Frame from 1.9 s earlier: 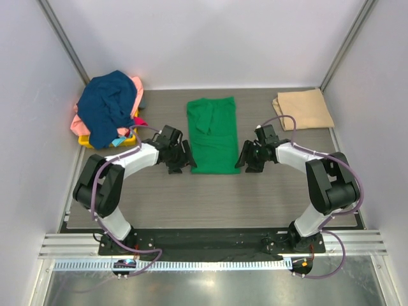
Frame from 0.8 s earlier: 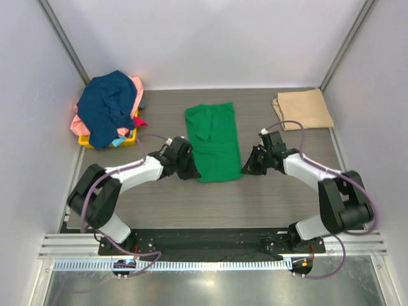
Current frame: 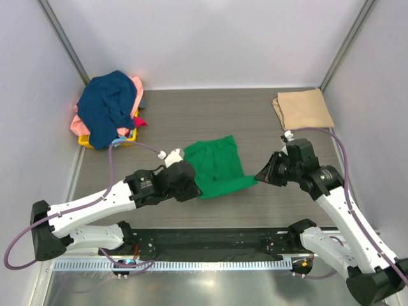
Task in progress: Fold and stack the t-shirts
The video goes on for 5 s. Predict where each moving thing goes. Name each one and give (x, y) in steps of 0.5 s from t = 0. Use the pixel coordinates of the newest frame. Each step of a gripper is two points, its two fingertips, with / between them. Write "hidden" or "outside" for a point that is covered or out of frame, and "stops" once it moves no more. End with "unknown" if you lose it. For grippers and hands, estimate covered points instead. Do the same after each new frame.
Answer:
robot's left gripper: (200, 191)/(201, 191) (188, 164)/(188, 164) (179, 151)/(187, 146) (175, 144)/(187, 140) (186, 158)/(195, 155) (183, 156)/(192, 153) (183, 146)/(190, 144) (186, 148)/(189, 147) (181, 143)/(189, 141) (151, 141)/(164, 138) (136, 178)/(150, 174)
robot's right gripper: (256, 177)/(256, 177) (244, 151)/(244, 151) (228, 131)/(244, 137) (231, 138)/(247, 143) (196, 162)/(204, 164) (190, 179)/(192, 180) (189, 181)/(190, 181) (189, 181)/(191, 182) (184, 179)/(192, 181) (203, 135)/(219, 136) (228, 135)/(245, 137)

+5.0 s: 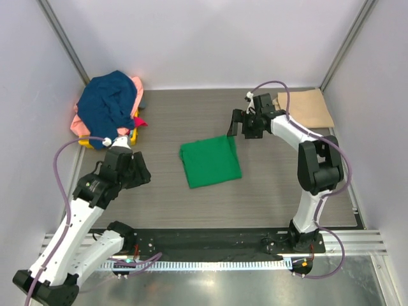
green t-shirt: (211, 162) (209, 163) (206, 167) (228, 153) (261, 134) (294, 116) (298, 109) (301, 102) (303, 106) stops
robot's left gripper: (136, 178)/(150, 174) (133, 176)/(147, 172) (133, 176)/(146, 172) (133, 176)/(146, 172) (134, 175)/(148, 171) (136, 175)/(149, 171) (135, 174)/(148, 170) (135, 174)/(148, 170) (135, 174)/(148, 170) (134, 174)/(147, 169) (124, 173)/(147, 165)
robot's right gripper: (228, 135)/(245, 137) (214, 142)/(227, 145) (214, 153)/(214, 153) (243, 128)/(244, 128) (290, 111)/(291, 111) (303, 92)/(304, 92) (310, 79)/(311, 79) (313, 81)/(314, 81) (314, 85)/(335, 85) (316, 64)/(337, 75) (240, 160)/(255, 164)

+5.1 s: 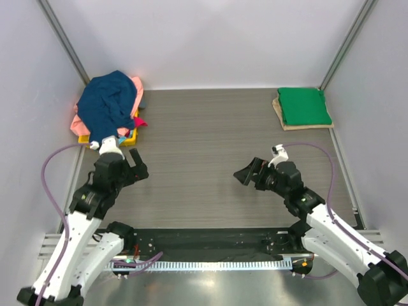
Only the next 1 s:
robot's right gripper: (235, 173)/(250, 177) (219, 184)/(233, 186) (215, 184)/(227, 185)

